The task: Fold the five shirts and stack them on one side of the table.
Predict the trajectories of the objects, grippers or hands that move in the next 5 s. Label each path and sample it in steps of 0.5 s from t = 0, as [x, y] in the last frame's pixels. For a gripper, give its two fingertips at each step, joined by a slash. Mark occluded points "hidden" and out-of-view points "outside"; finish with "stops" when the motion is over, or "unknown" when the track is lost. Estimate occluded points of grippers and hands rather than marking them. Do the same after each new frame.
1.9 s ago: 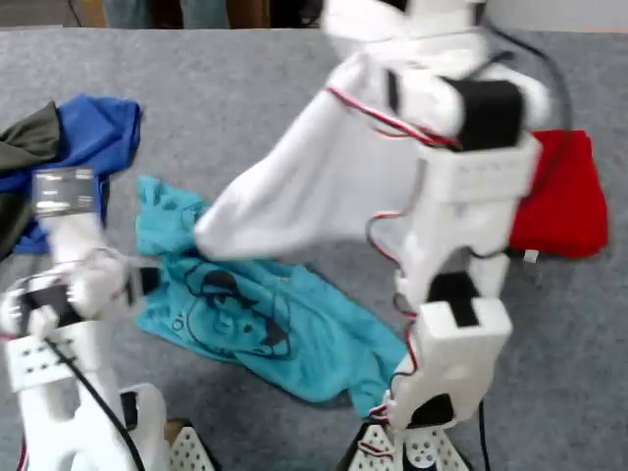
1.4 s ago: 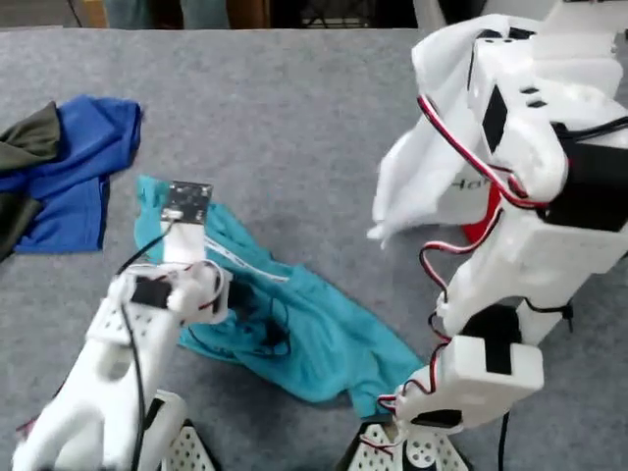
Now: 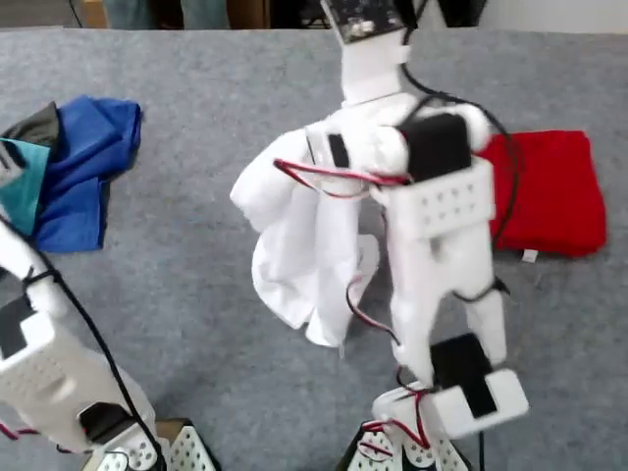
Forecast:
white printed shirt: [312, 226] [316, 240] [397, 240] [397, 247] [395, 250] [371, 231] [280, 231] [245, 280] [231, 287] stops
left gripper: [5, 245]/[0, 250] [98, 190]/[54, 201] [190, 232]/[135, 232] [297, 294]/[256, 280] [345, 330]/[338, 322] [294, 281]/[286, 275] [161, 265]/[153, 261] [108, 339]/[101, 332] [95, 349]/[88, 342] [90, 338]/[83, 332] [84, 326]/[78, 322]
right gripper: [319, 142]/[329, 138] [368, 149]/[377, 147] [477, 142]/[485, 144] [472, 153]/[480, 155] [469, 159]/[477, 161] [466, 165]/[474, 167] [385, 211]/[392, 208] [351, 257]/[359, 251] [265, 226]/[283, 216] [295, 236]/[315, 224] [326, 247]/[347, 232]

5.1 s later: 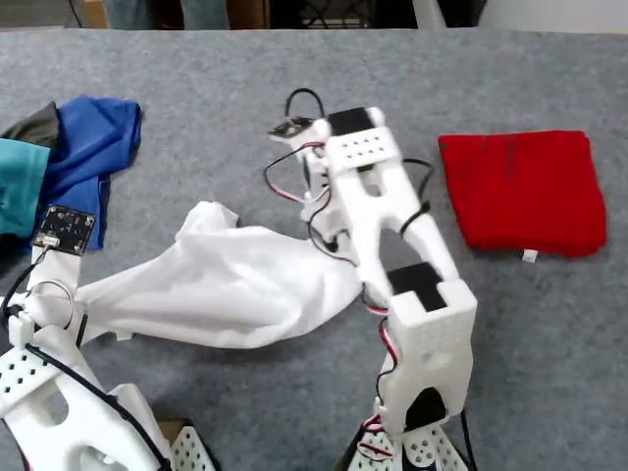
white printed shirt: [226, 285] [230, 287] [250, 299] [250, 314] [250, 314] [250, 314] [260, 323] [270, 332] stops
left gripper: [83, 324]/[77, 320] [84, 323]/[77, 320] [85, 322]/[78, 318] [78, 322]/[72, 319] [78, 322]/[72, 319] [78, 322]/[72, 319] [90, 327]/[83, 323] [102, 332]/[95, 328] stops
right gripper: [332, 249]/[353, 234] [342, 283]/[356, 271] [414, 326]/[426, 314] [451, 336]/[467, 322] [334, 263]/[353, 247] [324, 282]/[339, 269] [368, 283]/[384, 269] [412, 285]/[430, 270] [299, 218]/[319, 204] [289, 240]/[306, 226] [286, 242]/[300, 229]

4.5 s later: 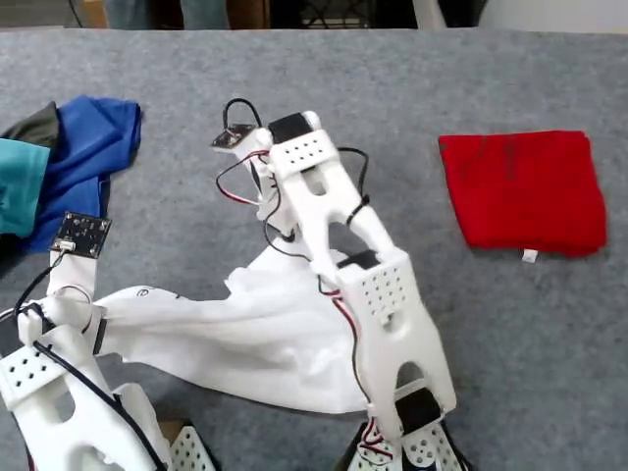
white printed shirt: [270, 332] [270, 332] [270, 332] [268, 326] [264, 313] [259, 297] [257, 275] stops
left gripper: [102, 332]/[95, 328] [103, 332]/[96, 328] [104, 333]/[97, 329] [105, 327]/[98, 324] [108, 312]/[100, 309] [116, 284]/[100, 288] [139, 227]/[91, 254] [134, 238]/[97, 254] [145, 228]/[113, 240] [157, 230]/[127, 238] [164, 230]/[139, 236]
right gripper: [289, 240]/[306, 226] [286, 242]/[300, 229] [283, 243]/[295, 233] [285, 232]/[294, 224] [293, 201]/[301, 195] [311, 168]/[319, 164] [359, 138]/[368, 136] [359, 150]/[369, 148] stops

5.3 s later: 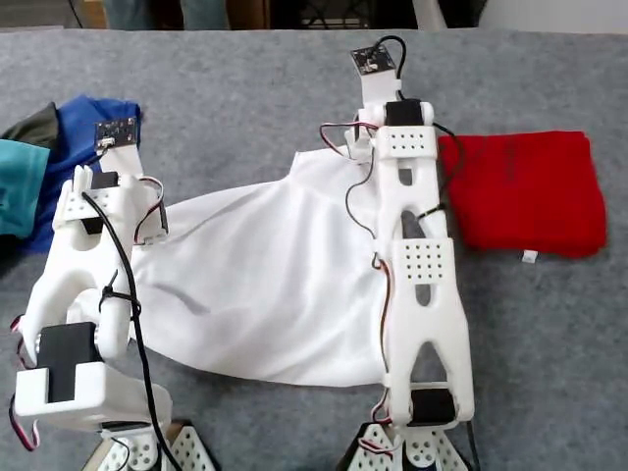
white printed shirt: [255, 277] [255, 277] [254, 273] [254, 269] [264, 244] [292, 187] [299, 155] [273, 161] [259, 173] [265, 200] [268, 219]
left gripper: [165, 228]/[143, 234] [176, 235]/[145, 238] [164, 222]/[143, 224] [153, 208]/[140, 210] [118, 191]/[111, 193] [47, 170]/[42, 174] [20, 145]/[16, 150] [62, 114]/[55, 119] [104, 119]/[96, 124] [142, 215]/[134, 216] [155, 287]/[147, 287]
right gripper: [359, 151]/[369, 149] [359, 151]/[369, 149] [360, 145]/[370, 143] [361, 139]/[370, 137] [408, 109]/[418, 108] [524, 44]/[536, 46] [549, 6]/[561, 7] [436, 8]/[447, 6] [373, 25]/[383, 21] [372, 117]/[381, 112] [386, 217]/[394, 211]

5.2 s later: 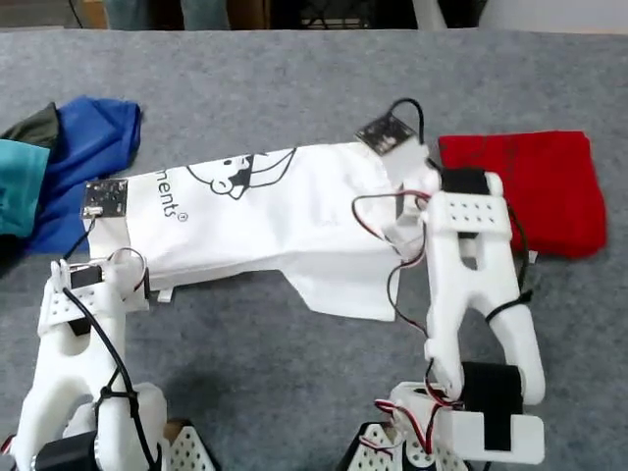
left gripper: [147, 288]/[139, 288] [148, 291]/[140, 291] [124, 299]/[100, 299] [114, 253]/[98, 259] [148, 235]/[135, 242] [148, 229]/[135, 236] [143, 211]/[131, 218] [137, 187]/[127, 194] [140, 190]/[131, 195] [125, 191]/[116, 196] [123, 212]/[114, 216]
right gripper: [404, 240]/[412, 234] [394, 257]/[406, 247] [396, 245]/[416, 234] [330, 223]/[350, 210] [326, 256]/[346, 244] [337, 285]/[357, 271] [350, 225]/[368, 215] [365, 178]/[382, 170] [369, 156]/[385, 151] [382, 141]/[397, 135] [359, 184]/[373, 173]

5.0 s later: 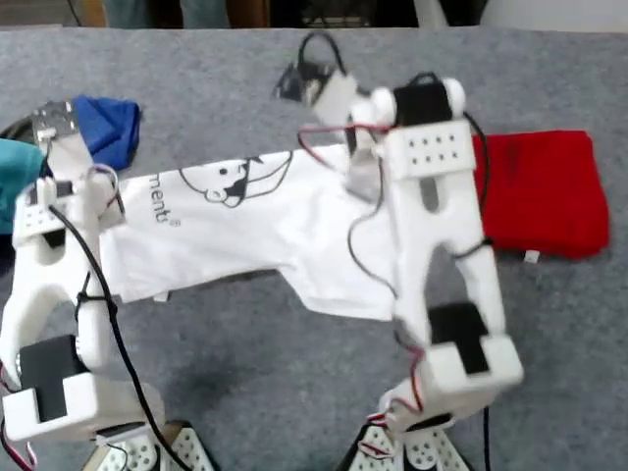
white printed shirt: [261, 223] [261, 223] [261, 223] [260, 222] [257, 218] [250, 213] stops
left gripper: [123, 212]/[114, 216] [128, 220]/[119, 224] [132, 227]/[123, 231] [133, 228]/[125, 232] [133, 228]/[125, 232] [133, 228]/[125, 232] [133, 228]/[125, 232] [133, 228]/[125, 232] [133, 228]/[125, 232] [131, 224]/[122, 228] [122, 214]/[113, 218]
right gripper: [359, 184]/[373, 173] [349, 262]/[359, 247] [341, 322]/[346, 306] [338, 302]/[342, 293] [333, 262]/[338, 253] [320, 206]/[323, 195] [310, 181]/[314, 168] [313, 174]/[319, 153] [334, 192]/[347, 167] [340, 174]/[354, 157] [336, 155]/[349, 143]

